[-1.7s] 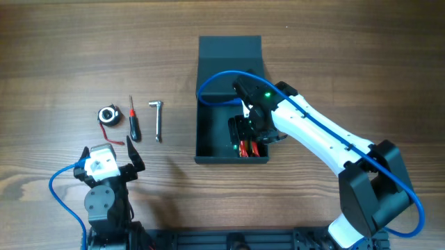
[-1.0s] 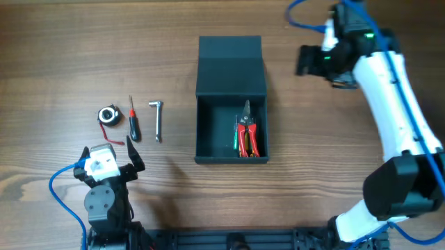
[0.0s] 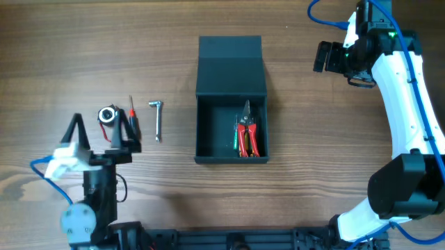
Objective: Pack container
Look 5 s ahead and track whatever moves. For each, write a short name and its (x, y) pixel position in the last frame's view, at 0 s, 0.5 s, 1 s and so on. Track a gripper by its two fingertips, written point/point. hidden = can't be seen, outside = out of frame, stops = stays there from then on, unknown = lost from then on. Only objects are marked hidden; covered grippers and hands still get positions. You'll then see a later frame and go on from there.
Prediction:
silver L-shaped socket wrench: (157, 121) (157, 121) (157, 121) (157, 121) (157, 121) (157, 121) (157, 121) (157, 121) (149, 98) (193, 112) (227, 128)
robot's left gripper: (79, 114)/(120, 109) (102, 82)/(131, 62) (152, 94)/(186, 88) (152, 120)/(184, 115) (142, 119)/(173, 114) (143, 123)/(174, 119) (156, 121)/(164, 120) (159, 122)/(160, 122) (151, 105)/(151, 105) (218, 113)/(218, 113) (234, 125)/(234, 125)

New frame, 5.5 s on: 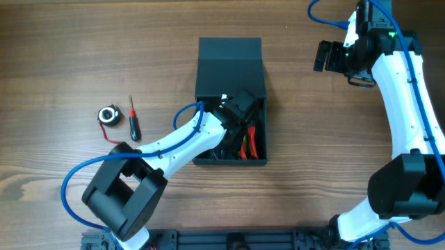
red and black screwdriver: (133, 120) (133, 120) (133, 120) (133, 120) (133, 120) (133, 120) (133, 100) (132, 80) hidden hidden (217, 133)
robot's left gripper: (224, 142)/(226, 142) (213, 99)/(227, 101) (136, 102)/(153, 97) (131, 133)/(155, 123) (130, 121)/(153, 115) (133, 136)/(156, 130) (138, 134)/(143, 132) (135, 98)/(140, 96) (218, 113)/(222, 113) (218, 138)/(222, 139) (212, 147)/(216, 148)

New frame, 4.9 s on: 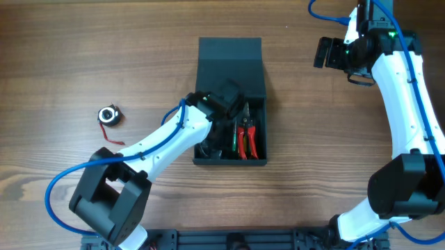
round tape measure with red strap: (109, 117) (109, 117) (109, 117) (109, 117) (109, 117) (108, 116) (100, 101) (101, 79) hidden hidden hidden
robot's left gripper: (214, 143)/(218, 143) (210, 142)/(224, 144) (128, 101)/(143, 93) (94, 125)/(116, 109) (103, 130)/(122, 118) (105, 127)/(122, 116) (106, 127)/(120, 118) (103, 90)/(118, 80) (207, 98)/(226, 99) (217, 130)/(236, 133) (208, 137)/(226, 138)

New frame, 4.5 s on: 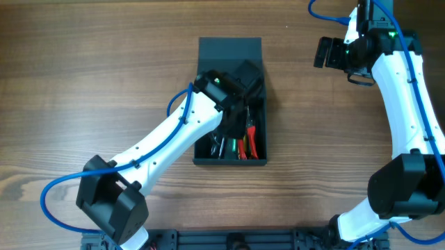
robot's left gripper: (217, 130)/(236, 133) (208, 137)/(226, 138) (207, 136)/(229, 137) (236, 53)/(262, 53) (169, 27)/(169, 27) (163, 60)/(163, 60) (181, 105)/(181, 105) (186, 105)/(186, 105) (201, 100)/(201, 100) (203, 95)/(203, 95) (203, 86)/(203, 86)
robot's right gripper: (316, 58)/(351, 65) (316, 58)/(351, 65) (316, 58)/(351, 65) (316, 58)/(351, 65) (318, 41)/(352, 48) (322, 49)/(322, 49) (290, 85)/(290, 85) (281, 93)/(281, 93) (268, 105)/(268, 105) (259, 96)/(259, 96) (257, 87)/(257, 87)

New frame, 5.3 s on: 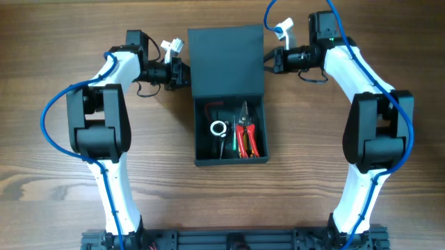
dark box with hinged lid: (229, 96) (230, 113) (231, 131) stops
robot's left gripper: (204, 78)/(204, 78) (206, 72)/(206, 72) (222, 112)/(222, 112) (235, 138)/(235, 138) (221, 121)/(244, 120) (218, 118)/(251, 116) stops
robot's right gripper: (256, 65)/(256, 65) (258, 62)/(258, 62) (275, 68)/(283, 69) (290, 74)/(309, 76) outside outside outside (440, 78)/outside (340, 119)/(381, 115) (334, 120)/(371, 121) (327, 125)/(361, 128)

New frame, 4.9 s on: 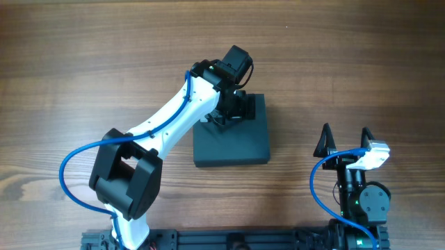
robot's left gripper: (217, 117)/(250, 115) (215, 116)/(248, 114) outside outside/(50, 64) (74, 123)/(105, 107) (97, 137)/(125, 123) (107, 142)/(134, 129) (107, 141)/(142, 134) (108, 138)/(146, 136) stops

